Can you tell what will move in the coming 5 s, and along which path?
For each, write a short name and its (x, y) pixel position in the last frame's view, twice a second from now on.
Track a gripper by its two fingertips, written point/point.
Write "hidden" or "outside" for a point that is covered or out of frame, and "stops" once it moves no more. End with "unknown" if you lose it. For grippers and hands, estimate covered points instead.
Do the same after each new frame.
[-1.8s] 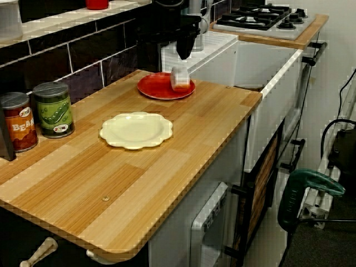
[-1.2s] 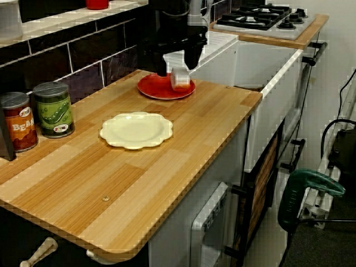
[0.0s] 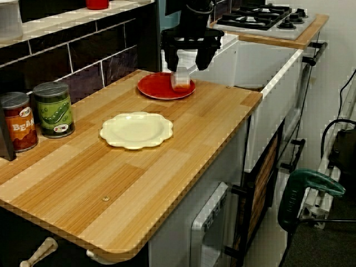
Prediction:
white toy bread slice: (180, 79) (180, 79) (181, 79) (171, 74) (155, 67) (132, 95) (132, 111) (133, 118) (131, 122) (129, 125) (129, 125)
black robot gripper: (172, 71)/(201, 70) (171, 76)/(198, 75) (170, 82)/(194, 81) (159, 81)/(183, 78) (141, 76)/(167, 70) (117, 104)/(146, 99) (117, 120)/(147, 116) (112, 120)/(144, 113) (100, 112)/(136, 101) (92, 104)/(131, 91) (99, 100)/(139, 90)

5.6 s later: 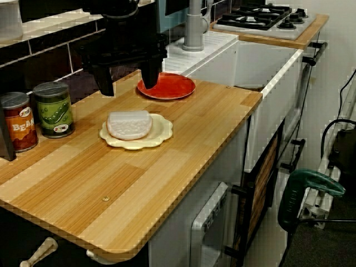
white toy bread slice: (129, 125) (129, 125) (129, 125) (129, 125) (129, 124) (129, 124) (127, 115) (123, 104) (112, 92) (112, 85) (119, 81)
black robot gripper: (108, 95)/(150, 88) (111, 98)/(147, 88) (114, 100)/(144, 88) (117, 102)/(141, 88) (122, 116)/(142, 100) (127, 131)/(145, 115) (128, 128)/(145, 113) (126, 120)/(142, 105) (112, 111)/(132, 91) (110, 105)/(131, 85) (116, 101)/(138, 84)

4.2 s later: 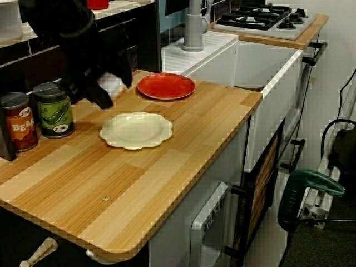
white toy bread slice: (108, 87) (115, 83) (130, 78) (157, 71) (176, 66) (184, 61) (190, 67) (192, 74) (179, 80) (165, 85) (162, 86)
black robot gripper: (106, 107)/(127, 86) (112, 104)/(134, 85) (126, 97)/(148, 82) (151, 88)/(173, 78) (168, 80)/(191, 73) (174, 74)/(195, 69) (180, 77)/(201, 76) (183, 82)/(204, 83) (177, 80)/(199, 83) (170, 78)/(193, 83) (168, 80)/(191, 85)

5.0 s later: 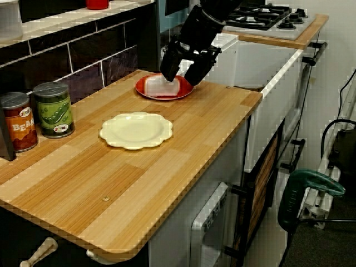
white toy bread slice: (162, 86) (162, 86) (162, 86) (162, 86) (162, 86) (162, 86) (161, 86) (160, 85) (159, 84) (153, 84) (147, 84)
black robot gripper: (168, 80)/(191, 85) (161, 80)/(183, 79) (154, 80)/(175, 74) (148, 80)/(169, 70) (150, 83)/(168, 72) (152, 86)/(167, 74) (154, 89)/(169, 76) (157, 91)/(171, 78) (160, 94)/(173, 81) (154, 94)/(168, 81) (148, 94)/(164, 81)

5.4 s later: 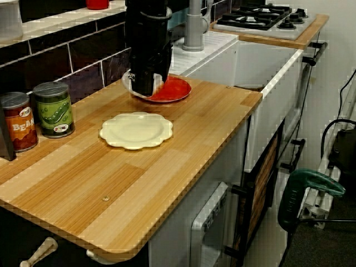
white toy bread slice: (143, 83) (144, 99) (145, 114) (146, 119) (146, 117) (147, 117) (149, 115) (150, 105) (149, 88) (148, 71) (155, 65)
black robot gripper: (143, 95)/(160, 81) (143, 106)/(161, 90) (143, 117)/(162, 100) (140, 120)/(159, 101) (133, 118)/(154, 98) (136, 121)/(155, 102) (143, 125)/(161, 107) (146, 117)/(163, 99) (145, 100)/(163, 83) (144, 83)/(162, 66) (151, 77)/(168, 60)

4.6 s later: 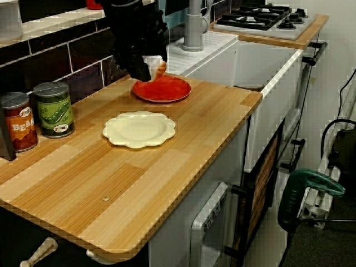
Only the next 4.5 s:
white toy bread slice: (148, 68) (156, 64) (165, 61) (178, 69) (196, 84) (210, 96) stops
black robot gripper: (144, 80)/(162, 62) (152, 76)/(170, 59) (161, 72)/(177, 55) (165, 72)/(181, 54) (165, 73)/(182, 55) (168, 75)/(187, 56) (180, 77)/(202, 61) (192, 79)/(218, 66) (199, 82)/(229, 72) (198, 85)/(235, 80)

